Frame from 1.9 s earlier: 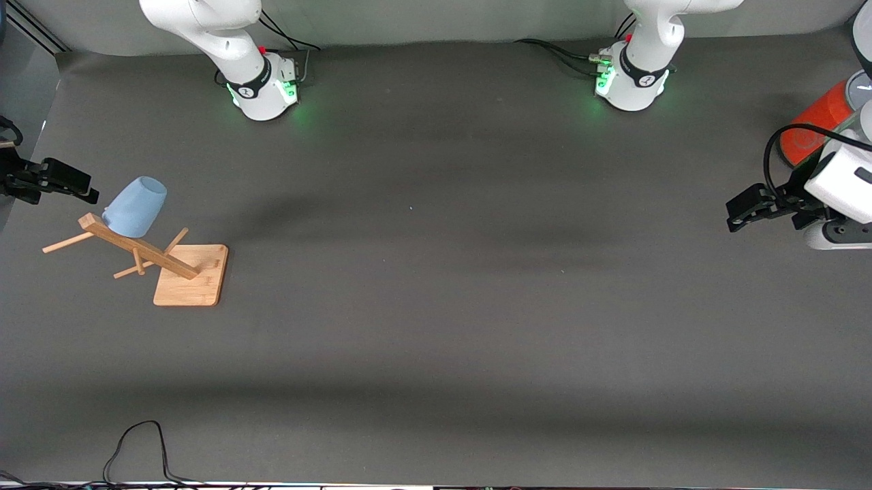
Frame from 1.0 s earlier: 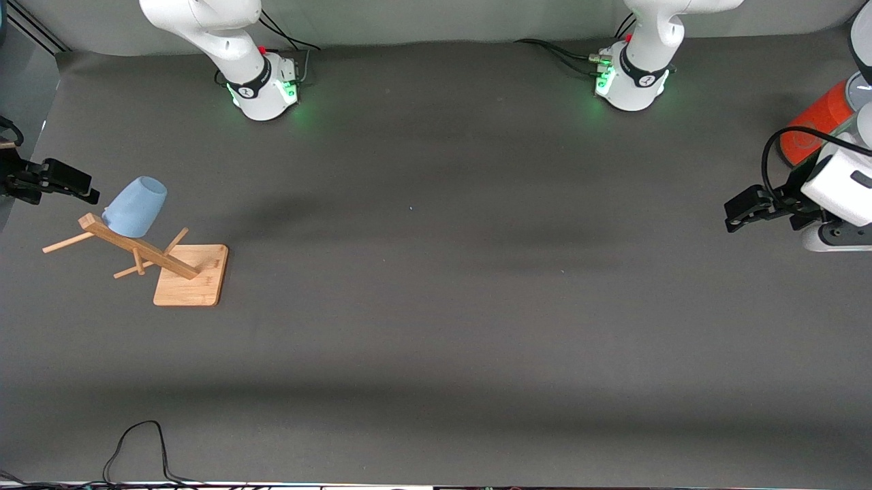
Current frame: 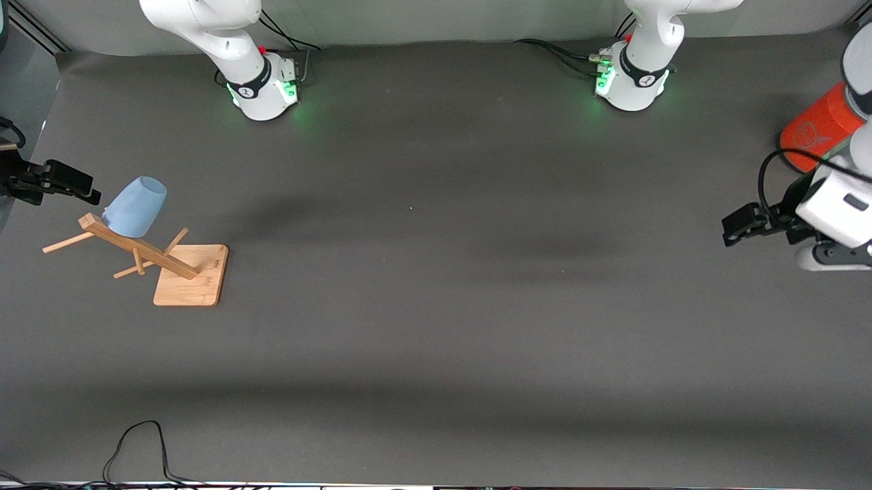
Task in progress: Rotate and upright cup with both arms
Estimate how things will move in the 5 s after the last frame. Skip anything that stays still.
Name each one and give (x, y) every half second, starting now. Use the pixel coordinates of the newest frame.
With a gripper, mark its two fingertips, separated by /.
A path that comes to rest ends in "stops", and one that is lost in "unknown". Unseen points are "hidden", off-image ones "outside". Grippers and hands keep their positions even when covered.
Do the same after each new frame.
light blue cup: (135, 207) (135, 207) (135, 207) (135, 207) (135, 207) (135, 207) (135, 207) (138, 207) (138, 205) (149, 187) (195, 162)
robot's left gripper: (728, 242)/(787, 240) (739, 251)/(796, 247) (728, 243)/(784, 240) (723, 242)/(778, 239) (719, 240)/(772, 236) stops
robot's right gripper: (43, 200)/(97, 200) (44, 200)/(97, 200) (32, 170)/(81, 173) (41, 166)/(84, 178) (64, 175)/(94, 200) (97, 197)/(122, 223) (114, 200)/(137, 225) (122, 200)/(144, 225) (126, 201)/(144, 223) (132, 184)/(151, 206) (179, 155)/(198, 180)

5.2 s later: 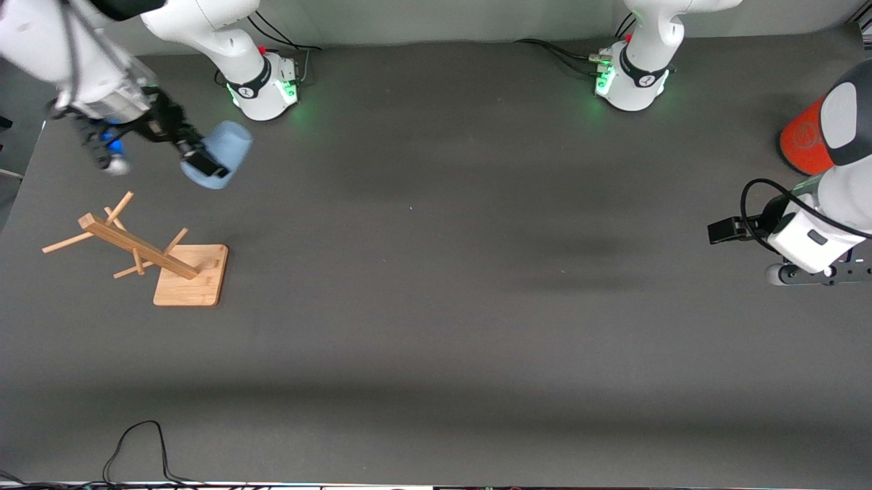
light blue cup: (218, 154) (316, 177) (413, 201) (456, 225) (463, 240) stops
robot's left gripper: (713, 239)/(765, 236) (712, 239)/(764, 236) (710, 240)/(762, 237) (708, 242)/(759, 239) (707, 242)/(758, 239) (706, 243)/(756, 240) (705, 243)/(756, 240) (701, 243)/(751, 240) (664, 227)/(712, 225) (551, 194)/(599, 197) (481, 195)/(519, 200)
robot's right gripper: (206, 147)/(224, 174) (306, 148)/(321, 180) (401, 184)/(411, 217) (452, 212)/(456, 241) (455, 227)/(456, 254) (456, 228)/(457, 256) (460, 226)/(461, 259) (446, 203)/(452, 241) (320, 174)/(344, 213) (186, 167)/(227, 193) (82, 184)/(133, 191)

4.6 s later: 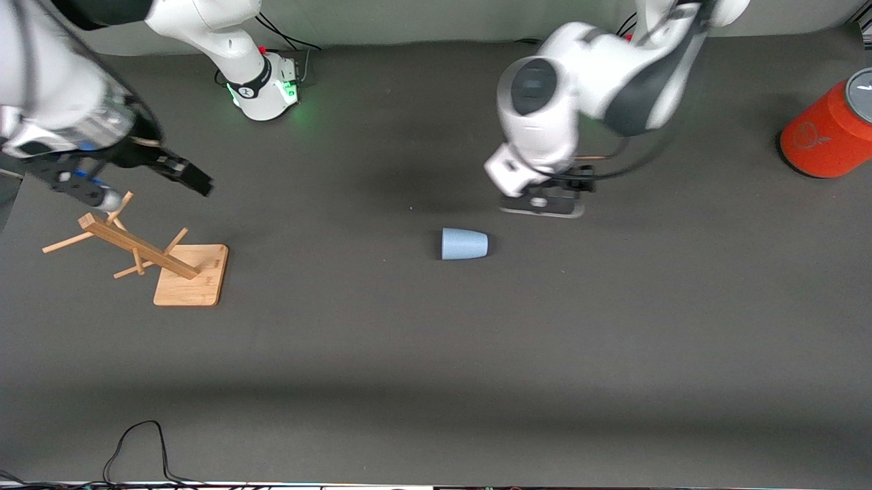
light blue cup: (465, 244) (465, 244) (465, 244) (465, 244) (464, 244) (462, 243) (463, 239) (456, 239) (452, 242) (451, 247) (449, 256)
robot's left gripper: (530, 191)/(575, 195) (471, 198)/(506, 202) (441, 215)/(475, 219) (430, 235)/(463, 240) (431, 242)/(461, 246) (438, 243)/(452, 245) (445, 244)/(445, 244) (446, 243)/(446, 243) (447, 246)/(447, 246) (452, 250)/(452, 250) (451, 260)/(451, 260)
robot's right gripper: (162, 169)/(206, 191) (65, 188)/(117, 193) (54, 198)/(105, 202) (59, 201)/(110, 204) (60, 201)/(111, 205) stops

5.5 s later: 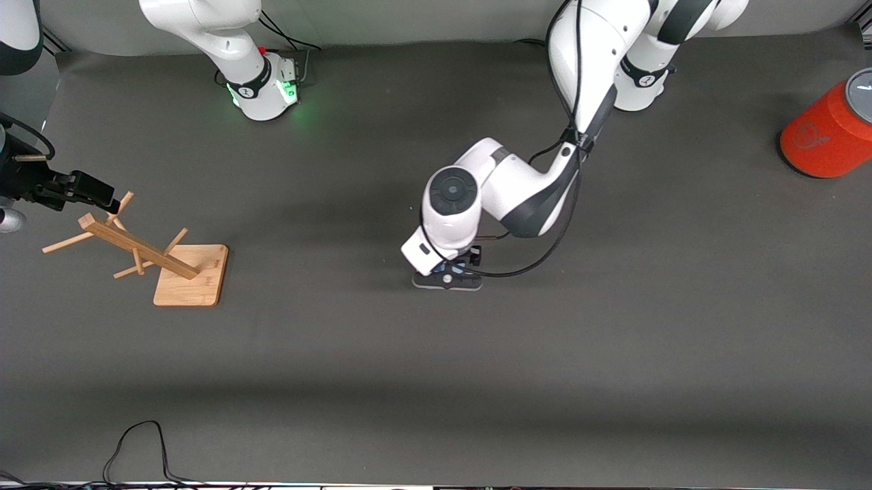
light blue cup: (447, 264) (432, 275) (418, 286) hidden hidden hidden (413, 289) (421, 282) (432, 274) (445, 264) (456, 257)
robot's left gripper: (448, 263)/(448, 263) (461, 265)/(461, 265) (431, 258)/(456, 256) (403, 268)/(442, 259) (395, 307)/(434, 298) (393, 312)/(431, 307) (395, 309)/(433, 307) (400, 306)/(436, 307) (410, 303)/(445, 309) (424, 288)/(456, 295) (436, 269)/(464, 278)

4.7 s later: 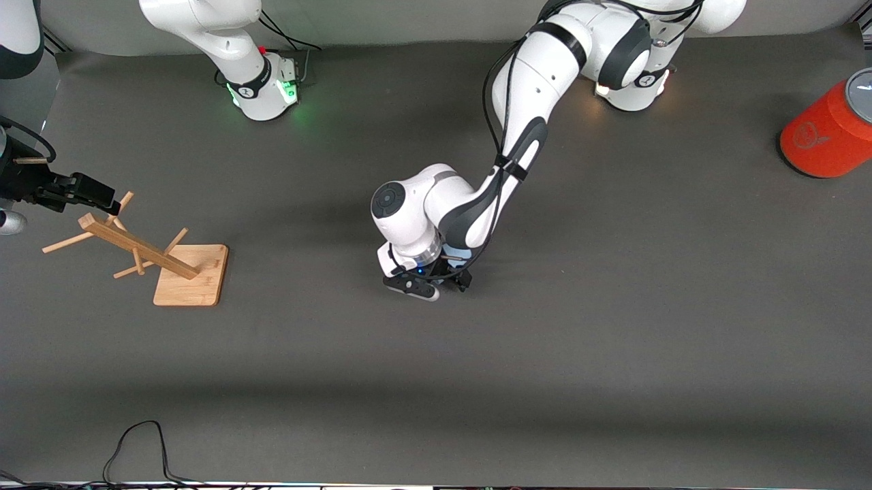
light blue cup: (451, 260) (459, 254) (466, 248) (454, 249) hidden hidden (396, 279) (403, 273) (408, 263) (413, 256) (413, 256)
robot's left gripper: (430, 280)/(461, 288) (442, 265)/(465, 272) (454, 255)/(469, 261) (458, 252)/(463, 254) (453, 256)/(457, 257) (424, 272)/(428, 273) (406, 282)/(410, 283) (417, 280)/(420, 280) (416, 270)/(420, 271) (409, 265)/(437, 271) (416, 265)/(454, 271)

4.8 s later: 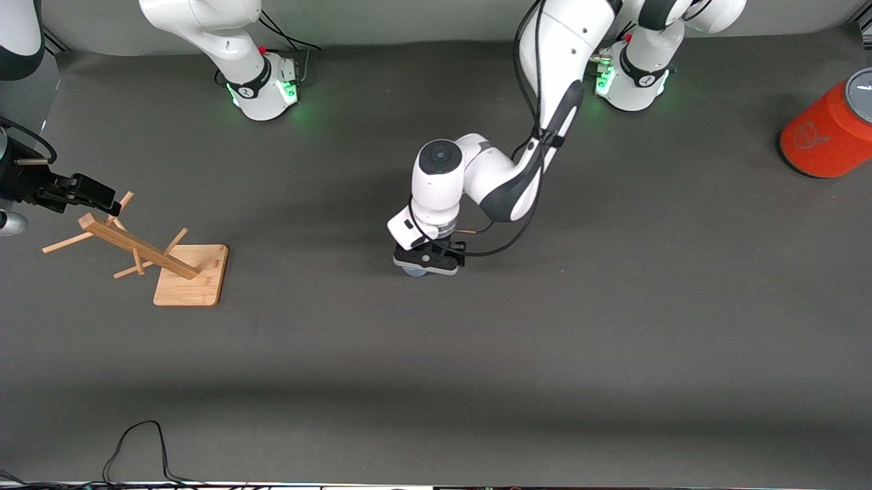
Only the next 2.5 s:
robot's left gripper: (408, 263)/(445, 270) (435, 268)/(477, 271) (495, 270)/(543, 270) (625, 257)/(679, 254) (737, 233)/(792, 228) (793, 209)/(852, 203)

